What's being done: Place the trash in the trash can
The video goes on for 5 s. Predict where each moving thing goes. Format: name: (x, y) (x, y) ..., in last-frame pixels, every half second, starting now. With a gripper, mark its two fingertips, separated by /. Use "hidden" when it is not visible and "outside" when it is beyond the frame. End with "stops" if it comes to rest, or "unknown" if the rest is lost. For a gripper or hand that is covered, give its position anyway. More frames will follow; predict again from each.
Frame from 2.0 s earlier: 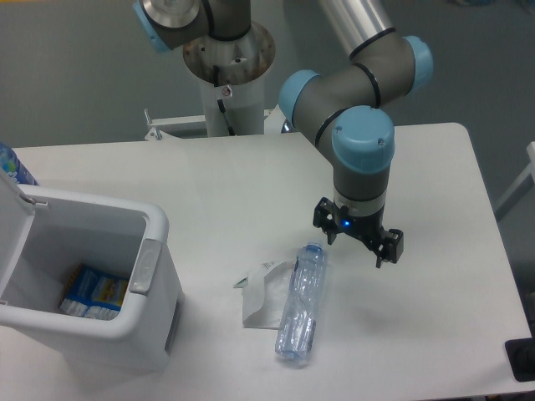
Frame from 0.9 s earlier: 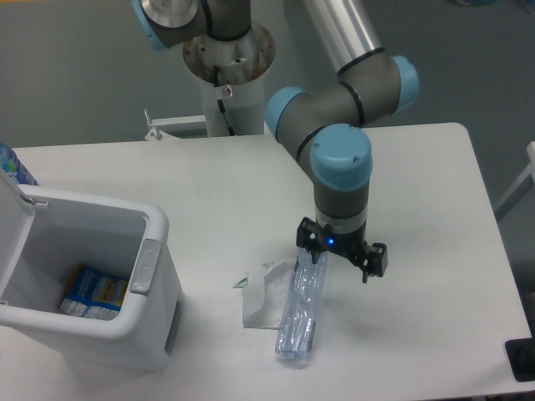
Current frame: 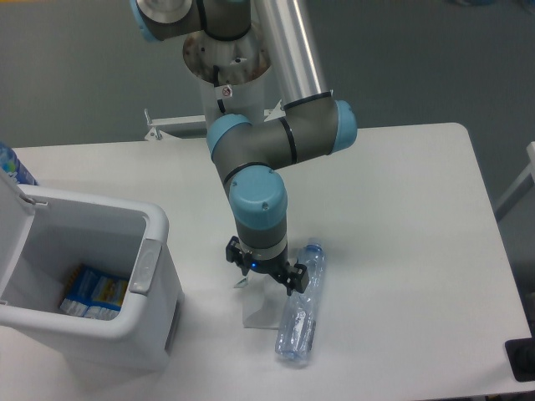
white paper wrapper: (266, 294) (266, 294) (266, 299) (267, 304) (252, 315) (239, 319) (210, 308) (135, 288) (100, 290) (95, 294) (95, 294)
clear plastic bottle: (302, 304) (302, 304) (308, 305) (314, 306) stops
gripper: (289, 290)/(248, 272) (276, 303)/(244, 287) (262, 297)/(259, 296) (255, 298)/(255, 298) (243, 316)/(243, 316) (238, 316)/(238, 316) (206, 289)/(206, 289) (129, 263)/(129, 263) (98, 265)/(52, 243) (132, 269)/(60, 236) (261, 299)/(195, 277)

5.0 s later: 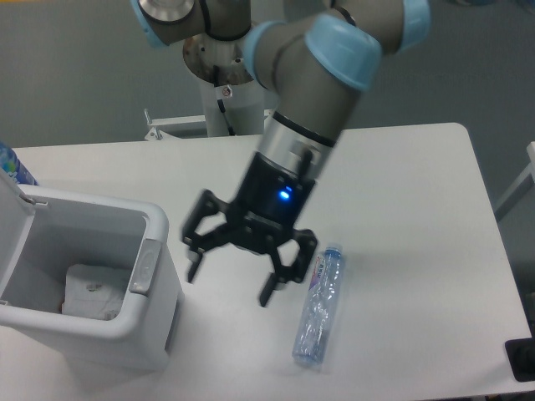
clear plastic bottle: (318, 307) (318, 307) (318, 307) (318, 307) (319, 307) (320, 307) (321, 307) (321, 307) (319, 308) (316, 309) (309, 315)
gripper: (261, 299)/(195, 277) (304, 313)/(248, 296) (341, 329)/(289, 316) (336, 340)/(286, 326) (335, 347)/(287, 334) (337, 353)/(289, 342) (333, 351)/(286, 341) (333, 352)/(287, 344) (331, 355)/(289, 347) (324, 356)/(296, 351) (314, 357)/(295, 354)

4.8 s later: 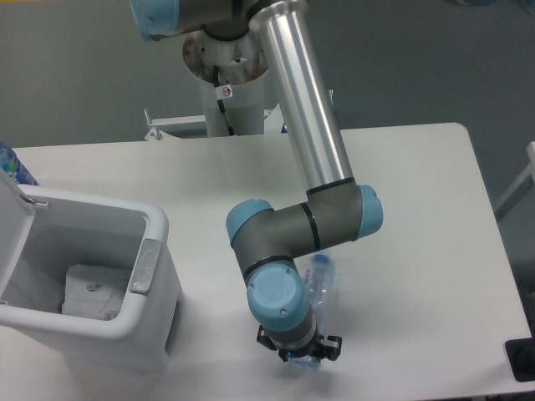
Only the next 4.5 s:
clear plastic bottle: (313, 312) (299, 322) (285, 315) (252, 298) (189, 279) (117, 265) (58, 271) (56, 273) (80, 266) (88, 266)
gripper: (317, 356)/(298, 353) (307, 368)/(287, 364) (304, 356)/(282, 354) (277, 325)/(249, 322) (234, 292)/(200, 283) (129, 283)/(92, 268) (61, 301)/(29, 284) (68, 304)/(17, 276) (109, 299)/(36, 260) (284, 309)/(220, 286)

